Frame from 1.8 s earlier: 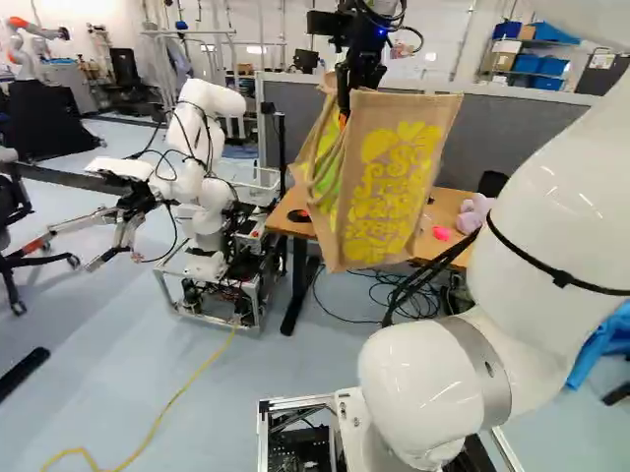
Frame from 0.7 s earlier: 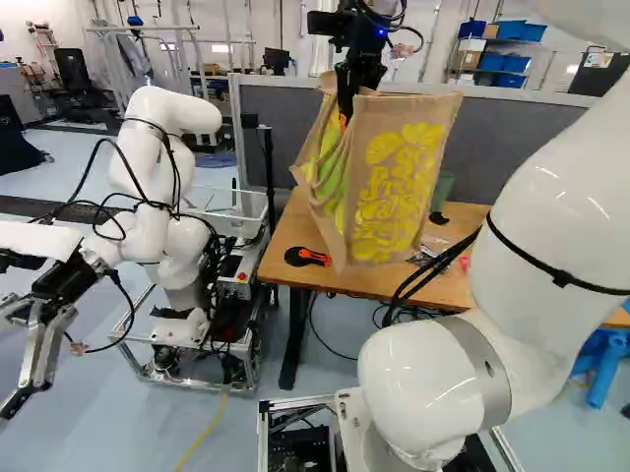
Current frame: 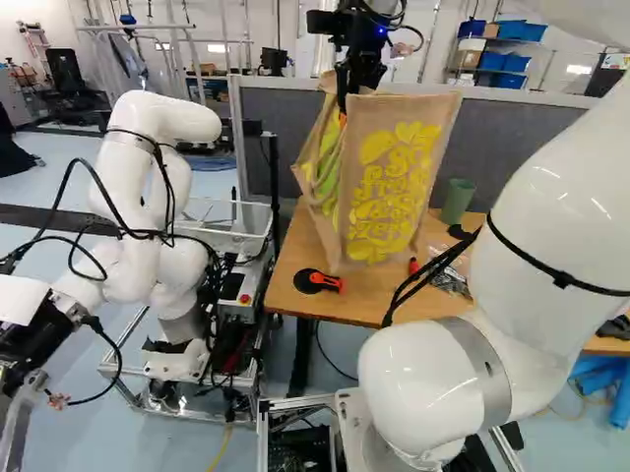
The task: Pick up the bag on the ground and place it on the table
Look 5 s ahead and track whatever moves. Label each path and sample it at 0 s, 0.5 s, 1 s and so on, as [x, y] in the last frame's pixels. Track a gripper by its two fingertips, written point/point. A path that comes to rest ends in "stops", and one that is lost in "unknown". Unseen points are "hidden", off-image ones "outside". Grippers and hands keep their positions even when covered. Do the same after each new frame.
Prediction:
burlap bag with yellow print: [372, 174] [372, 174] [364, 176] [361, 177] [360, 178] [357, 182] [350, 191] [343, 192] [337, 192] [332, 191] [325, 196]
robot's right gripper: [346, 136]/[348, 135] [346, 136]/[348, 135] [346, 136]/[348, 136] [346, 136]/[348, 136] [346, 136]/[348, 136] [344, 145]/[347, 145] [341, 157]/[344, 157] [337, 164]/[339, 164] [333, 162]/[335, 162] [331, 159]/[333, 159] [327, 165]/[329, 165]

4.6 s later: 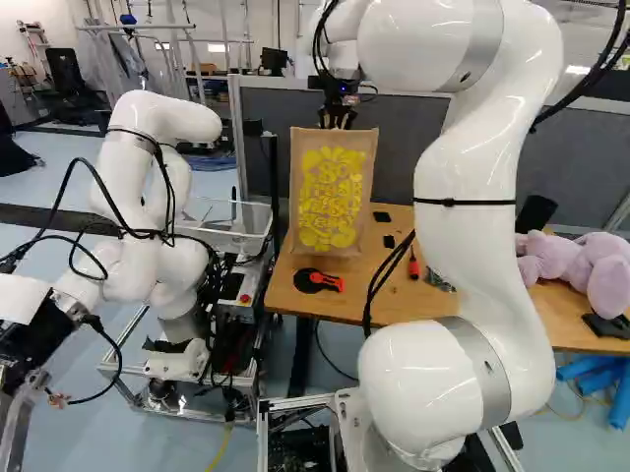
burlap bag with yellow print: [331, 191] [324, 198] [322, 203] [322, 203] [322, 203] [322, 203] [322, 203] [322, 203] [321, 200] [317, 193] [313, 183]
robot's right gripper: [330, 160]/[332, 160] [327, 166]/[329, 166] [326, 167]/[329, 167] [312, 160]/[344, 161] [310, 147]/[349, 149] [310, 136]/[350, 138] [311, 125]/[351, 128] stops

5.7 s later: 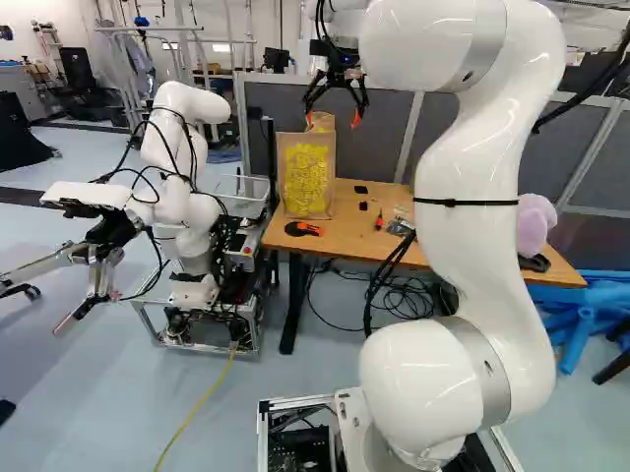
burlap bag with yellow print: [306, 170] [301, 163] [298, 157] [296, 155] stops
robot's right gripper: [311, 125]/[351, 127] [311, 125]/[351, 127] [311, 125]/[351, 127] [311, 125]/[351, 127] [311, 126]/[351, 128] [311, 129]/[351, 131] [311, 135]/[350, 137] [312, 143]/[349, 145] [313, 154]/[350, 156] [315, 167]/[352, 168] [318, 181]/[356, 181]

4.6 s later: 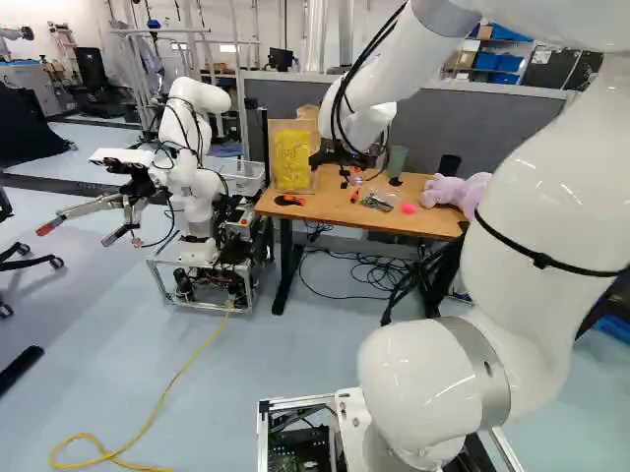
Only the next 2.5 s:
robot's right gripper: [316, 170]/[353, 171] [318, 183]/[357, 184] [321, 195]/[361, 194] [324, 204]/[365, 203] [325, 210]/[368, 208] [326, 212]/[369, 210]

